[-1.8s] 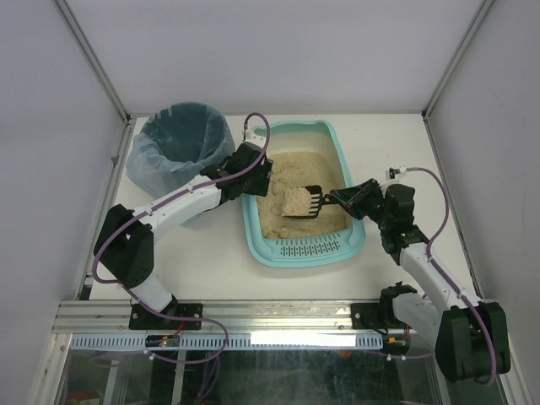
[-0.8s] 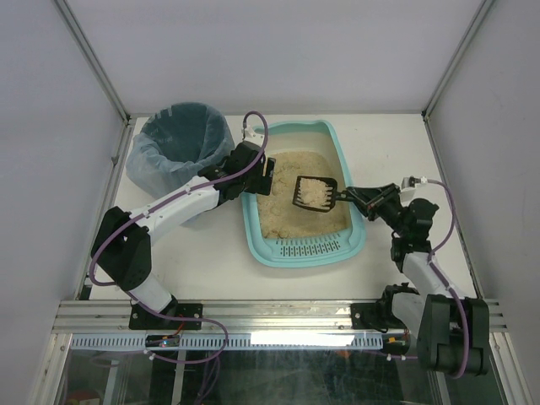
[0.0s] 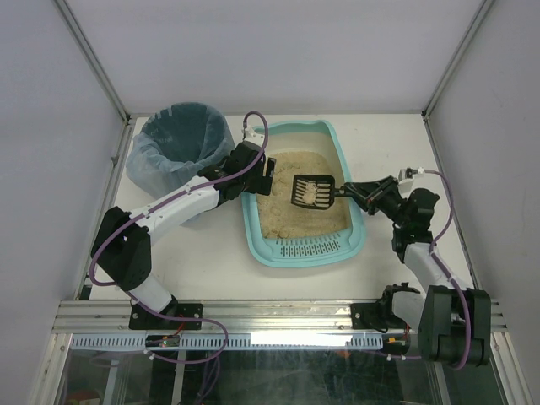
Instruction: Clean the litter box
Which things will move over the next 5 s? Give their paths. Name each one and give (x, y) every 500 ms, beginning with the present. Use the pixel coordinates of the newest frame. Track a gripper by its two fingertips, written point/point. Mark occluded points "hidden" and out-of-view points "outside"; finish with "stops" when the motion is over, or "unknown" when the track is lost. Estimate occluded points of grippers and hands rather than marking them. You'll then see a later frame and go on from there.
black slotted litter scoop: (320, 192) (318, 196) (316, 199) (315, 202) (317, 201) (321, 195) (307, 157) (259, 114) (229, 111) (201, 109) (238, 102)
beige litter clump: (309, 197) (307, 200) (305, 203) (304, 206) (303, 198) (306, 188) (292, 148) (243, 107) hidden hidden hidden
robot's left gripper: (247, 180)/(269, 185) (247, 180)/(270, 185) (244, 176)/(268, 181) (242, 174)/(267, 179) (240, 166)/(265, 173) (228, 153)/(256, 163) (191, 142)/(223, 149) (165, 183)/(195, 185) (169, 203)/(198, 203) stops
robot's right gripper: (346, 184)/(346, 185) (342, 186)/(342, 187) (340, 188)/(340, 189) (339, 192)/(339, 193) (341, 194)/(341, 195) (346, 189)/(346, 190) (346, 144)/(346, 145) (287, 101)/(287, 102) (235, 93)/(236, 94) (214, 93)/(215, 91) (222, 90)/(224, 89)

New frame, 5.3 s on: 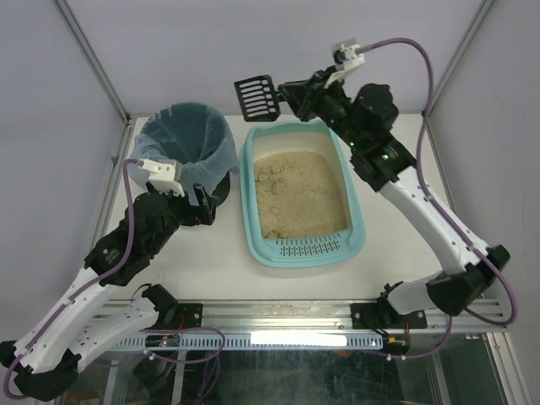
black slotted litter scoop: (264, 98) (313, 151) (317, 171) (308, 173) (295, 176) (283, 183) (283, 194) (292, 196) (305, 194) (310, 194) (312, 193)
robot's left gripper: (188, 195)/(217, 198) (232, 201)/(260, 205) (237, 207)/(265, 208) (242, 205)/(264, 205) (244, 205)/(260, 206) (244, 204)/(259, 206) (243, 204)/(260, 206) (239, 191)/(268, 194) (246, 174)/(275, 182) (254, 152)/(285, 162) (245, 154)/(275, 163)
robot's right gripper: (282, 85)/(284, 84) (320, 136)/(322, 136) (318, 155)/(320, 154) (312, 150)/(314, 150) (297, 159)/(299, 159) (281, 170)/(282, 170) (289, 182)/(290, 182) (303, 181)/(305, 182) (326, 185)/(327, 186) (336, 186)/(337, 187) (340, 184)/(340, 186)

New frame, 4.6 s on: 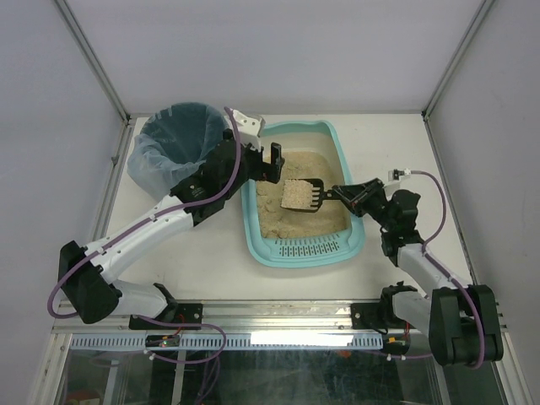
black slotted litter scoop: (309, 195) (314, 192) (309, 194) (310, 192) (312, 188) (306, 176) (315, 156) (312, 149) (305, 153) (295, 156) (291, 159)
robot's left gripper: (253, 150)/(283, 159) (244, 152)/(274, 162) (242, 151)/(273, 160) (242, 151)/(272, 161) (242, 152)/(272, 161) (240, 154)/(270, 162) (238, 172)/(265, 175) (237, 188)/(265, 191) (238, 199)/(265, 201) (238, 205)/(263, 207) (239, 206)/(262, 208)
robot's right gripper: (335, 186)/(335, 187) (339, 185)/(339, 186) (336, 185)/(336, 186) (336, 184)/(336, 185) (334, 182)/(334, 183) (325, 167)/(326, 168) (327, 138)/(329, 138) (313, 130)/(315, 130) (304, 135)/(305, 135) (292, 138)/(293, 138) (287, 141)/(289, 140)

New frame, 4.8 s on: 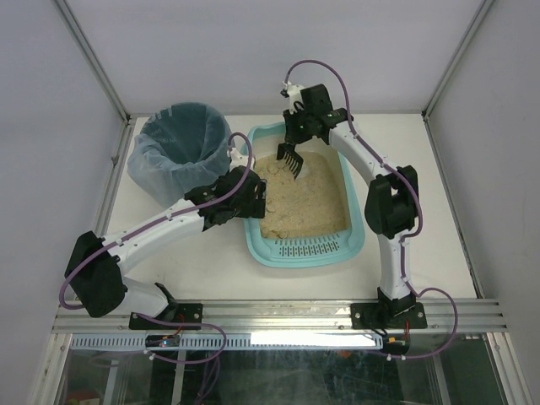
black slotted litter scoop: (291, 158) (292, 162) (291, 169) (286, 184) (281, 194) (291, 196) (300, 197) (310, 196) (316, 192) stops
robot's left gripper: (239, 206)/(262, 208) (239, 206)/(262, 208) (239, 208)/(261, 210) (242, 208)/(260, 210) (247, 208)/(261, 210) (238, 201)/(264, 204) (237, 182)/(264, 189) (246, 140)/(277, 151) (242, 146)/(273, 157) (228, 139)/(261, 146) (226, 139)/(260, 146)
robot's right gripper: (287, 140)/(288, 140) (289, 144)/(290, 143) (291, 155)/(293, 154) (288, 171)/(289, 171) (283, 181)/(285, 181) (296, 188)/(297, 189) (314, 185)/(315, 186) (333, 189)/(333, 190) (340, 185)/(340, 186) (335, 185)/(335, 187) (343, 184)/(343, 185)

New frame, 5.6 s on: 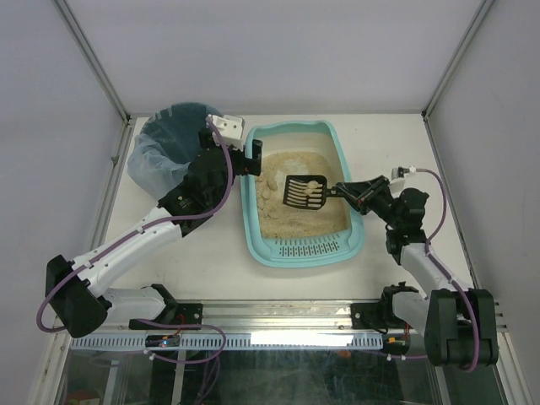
black slotted litter scoop: (312, 192) (313, 191) (310, 190) (308, 179) (278, 134) (229, 104) (206, 115) (203, 116) (243, 110) (304, 128) (314, 162)
beige litter clump: (312, 185) (304, 193) (300, 195) (298, 184) (268, 141) (221, 114) (202, 127) hidden hidden hidden hidden
small beige litter clump: (308, 192) (299, 199) (294, 199) (292, 189) (261, 146) (217, 122) (203, 133) hidden hidden hidden hidden
robot's left gripper: (226, 139)/(259, 146) (222, 138)/(255, 145) (209, 134)/(243, 138) (194, 133)/(229, 132) (152, 129)/(187, 118) (133, 131)/(166, 114) (133, 133)/(165, 116) (132, 133)/(164, 116) (138, 131)/(171, 116) (201, 123)/(231, 124) (236, 143)/(264, 149)
robot's right gripper: (339, 183)/(339, 185) (336, 183)/(336, 184) (333, 182)/(333, 183) (335, 177)/(335, 178) (307, 123)/(308, 124) (250, 86)/(251, 86) (210, 104)/(211, 104) (209, 105)/(210, 103) (230, 90)/(232, 89) (331, 115)/(333, 115) (323, 152)/(325, 152)

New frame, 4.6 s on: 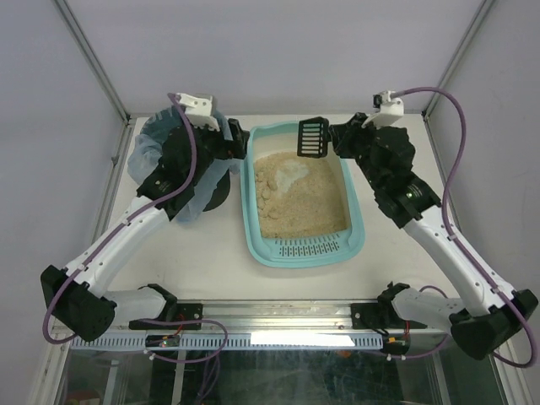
black slotted litter scoop: (318, 137) (312, 171) (308, 169) (323, 162) (329, 166) (313, 171) (291, 173) (289, 174) (279, 180) (280, 187) (285, 186)
robot's left gripper: (219, 128)/(248, 132) (236, 142)/(264, 148) (249, 147)/(277, 154) (244, 180)/(272, 186) (236, 204)/(261, 208) (234, 211)/(258, 213) (236, 212)/(259, 214) (247, 214)/(260, 216) stops
robot's right gripper: (333, 126)/(335, 126) (320, 153)/(321, 153) (316, 150)/(318, 150) (332, 137)/(334, 137) (325, 144)/(327, 143) (307, 150)/(309, 149) (292, 152)/(293, 151) (302, 155)/(304, 155) (281, 165)/(283, 165) (290, 173)/(291, 174) (301, 168)/(301, 169)

